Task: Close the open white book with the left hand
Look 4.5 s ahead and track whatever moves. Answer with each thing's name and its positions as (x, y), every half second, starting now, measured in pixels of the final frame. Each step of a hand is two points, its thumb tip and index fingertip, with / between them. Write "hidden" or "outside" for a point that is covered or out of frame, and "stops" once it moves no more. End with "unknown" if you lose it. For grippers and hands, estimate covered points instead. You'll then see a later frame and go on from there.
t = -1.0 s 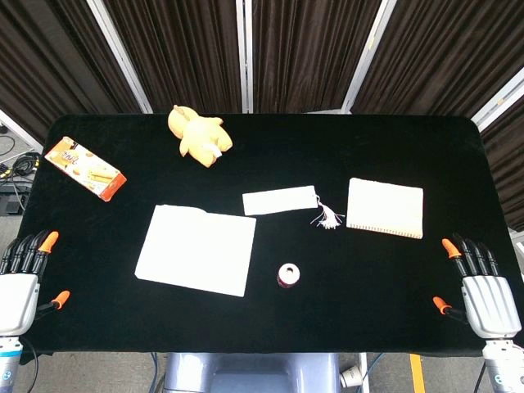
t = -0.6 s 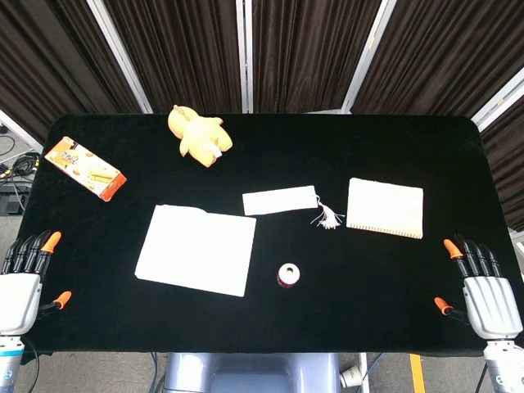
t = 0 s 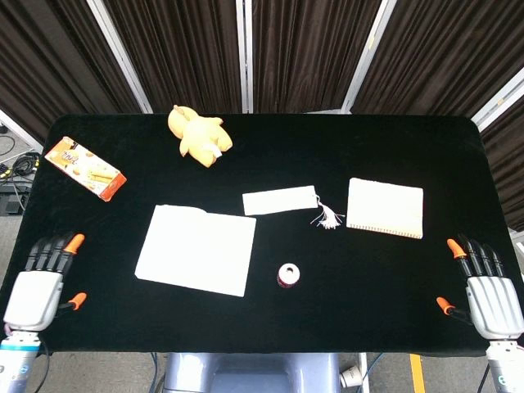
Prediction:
white book with pale orange cover: (196, 250) (196, 250) (196, 250) (196, 250) (196, 249) (196, 249) (197, 245) (203, 243) (219, 251) (219, 253)
left robot hand: (84, 295)/(82, 236) (124, 290)/(138, 242) (143, 285)/(160, 241) (156, 281)/(173, 239) (158, 285)/(176, 245) (156, 285)/(174, 245) (155, 273)/(169, 234) (162, 270)/(180, 233) (172, 260)/(187, 227) (140, 269)/(150, 225)

